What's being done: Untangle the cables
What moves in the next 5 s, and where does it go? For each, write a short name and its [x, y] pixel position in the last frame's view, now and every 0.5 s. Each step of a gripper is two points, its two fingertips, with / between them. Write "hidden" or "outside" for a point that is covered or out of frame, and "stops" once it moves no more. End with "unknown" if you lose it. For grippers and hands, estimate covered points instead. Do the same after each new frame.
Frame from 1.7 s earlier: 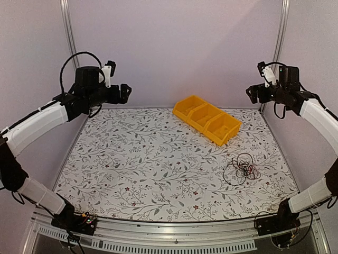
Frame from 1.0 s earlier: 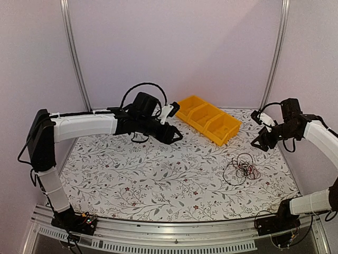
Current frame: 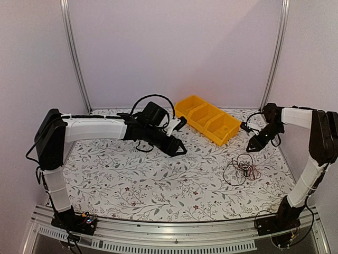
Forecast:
short dark red cable: [246, 165] [244, 158] [240, 148] [232, 137] [223, 137] [215, 133] [195, 87] [191, 89] [193, 105] [198, 109] [196, 105]
long thin red cable: [248, 170] [247, 168] [244, 166] [239, 165] stops
black and green cable tangle: [239, 171] [239, 170] [238, 169] [235, 167] [233, 168] [232, 167] [232, 170] stops
robot's left gripper: [178, 148]/[186, 153] [178, 146]/[186, 150] [193, 125]/[201, 129] [216, 123]/[224, 130] [216, 134]/[216, 134] [210, 130]/[210, 130] [189, 78]/[189, 78] [183, 79]/[184, 79] [188, 100]/[189, 100] [197, 102]/[197, 102] [173, 119]/[183, 123]
robot's right gripper: [247, 151]/[251, 147] [246, 157]/[248, 155] [244, 132]/[245, 131] [234, 128]/[234, 128] [227, 132]/[228, 130] [215, 150]/[216, 148] [216, 158]/[217, 158] [216, 127]/[220, 122] [209, 97]/[212, 89] [202, 99]/[202, 98] [199, 95]/[199, 94]

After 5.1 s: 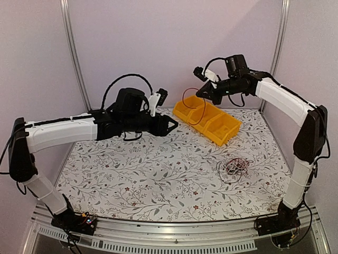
short dark red cable: [194, 104] [191, 91] [190, 94] [190, 101] [190, 109] stops
robot's left gripper: [168, 121]/[178, 125] [156, 123]/[167, 124] [148, 123]/[159, 124] [147, 128]/[158, 129] [149, 129]/[159, 130] [160, 130]/[170, 133] [157, 130]/[168, 132] [152, 131]/[163, 132] [147, 134]/[158, 135] [142, 136]/[154, 138] [151, 135]/[162, 137]
robot's right gripper: [197, 95]/[197, 95] [194, 84]/[194, 84] [192, 88]/[193, 87] [191, 96]/[195, 91] [193, 106]/[199, 96] [198, 106]/[202, 98] [201, 111]/[202, 110] [200, 116]/[200, 116] [197, 105]/[197, 105] [196, 106]/[196, 105] [200, 106]/[202, 102]

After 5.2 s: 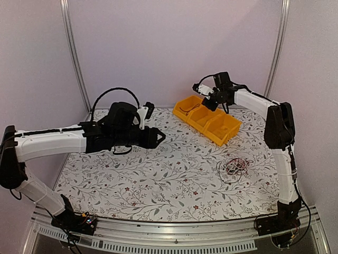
long thin red cable: [237, 166] [237, 166] [237, 166] [237, 166] [237, 165] [242, 156] [240, 149] [239, 145] [237, 144] [236, 144] [234, 143]
robot's left gripper: [154, 135]/[165, 137] [164, 141]/[174, 144] [171, 145]/[181, 148] [174, 144]/[183, 148] [174, 143]/[183, 146] [189, 135]/[197, 139] [225, 108]/[233, 116] [230, 130]/[236, 135] [228, 124]/[235, 128] [230, 109]/[233, 111] [228, 108]/[228, 108]
robot's right gripper: [202, 104]/[205, 100] [220, 122]/[226, 111] [256, 153]/[259, 146] [256, 163]/[258, 156] [252, 162]/[252, 160] [263, 125]/[263, 124] [250, 115]/[250, 115] [245, 105]/[246, 104] [242, 105]/[242, 104] [238, 106]/[238, 106] [236, 144]/[239, 135]

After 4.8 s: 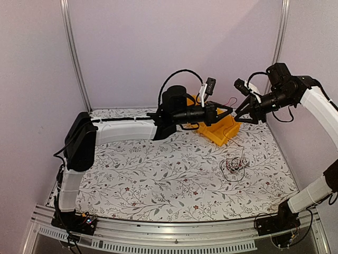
long thin red cable: [235, 144] [233, 141] [230, 139] [222, 130] [217, 120] [210, 100] [186, 71] [178, 85] [158, 123] [157, 135] [158, 131]
robot's left gripper: [230, 109]/[230, 109] [225, 102]/[225, 102] [220, 100]/[220, 100] [207, 86]/[207, 86] [206, 63]/[206, 63] [190, 33]/[190, 33] outside outside [116, 43]/[116, 43] [119, 64]/[119, 64] [109, 60]/[109, 60]
robot's right gripper: [235, 120]/[236, 113] [236, 151]/[239, 142] [234, 148]/[234, 148] [229, 152]/[231, 147] [222, 163]/[224, 161] [220, 164]/[222, 161] [224, 165]/[227, 162] [227, 164]/[230, 162] [231, 162]/[234, 157] [225, 156]/[227, 151] [224, 159]/[224, 158]

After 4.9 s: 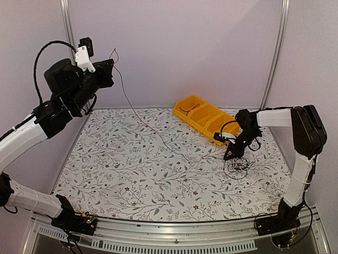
long thin red cable: [158, 132] [157, 121] [156, 99] [153, 96] [156, 126] [163, 153] [168, 156] [168, 157] [168, 158] [170, 151] [177, 131]
robot's left gripper: [112, 61]/[112, 61] [80, 43]/[80, 43] [99, 43]/[99, 43] outside [116, 70]/[116, 70] [133, 99]/[133, 99] [134, 109]/[134, 109] [130, 109]/[130, 109] [130, 109]/[130, 109] [130, 109]/[130, 109] [123, 102]/[135, 100]
robot's right gripper: [225, 159]/[225, 159] [223, 153]/[223, 153] [227, 159]/[229, 154] [231, 164]/[234, 160] [234, 163]/[237, 158] [215, 156]/[216, 148] [187, 160]/[189, 153] [188, 161]/[190, 154] [191, 158]/[193, 152] [194, 165]/[195, 161] [185, 134]/[185, 134]

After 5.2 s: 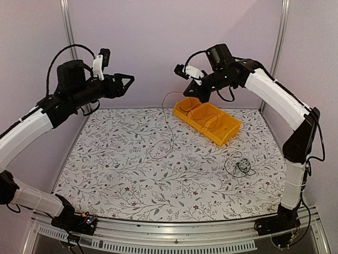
long thin red cable: [180, 121] [179, 109] [177, 102] [180, 90] [191, 76] [198, 77] [195, 94] [189, 108] [191, 100] [197, 83] [194, 96]
robot's left gripper: [121, 79]/[134, 79] [158, 77]/[169, 82] [169, 75]/[176, 78] [145, 72]/[160, 77] [140, 87]/[153, 90] [139, 90]/[153, 94] [142, 97]/[154, 100] [139, 102]/[151, 104] [137, 107]/[150, 109] [140, 110]/[154, 112] [136, 114]/[150, 115]
robot's right gripper: [184, 96]/[184, 96] [185, 70]/[186, 70] [185, 71]/[185, 71] [190, 51]/[191, 51] [203, 38]/[203, 38] [211, 33]/[211, 33] [200, 70]/[201, 70] [197, 88]/[197, 88] [198, 81]/[198, 81] [207, 31]/[207, 31] [201, 38]/[201, 38]

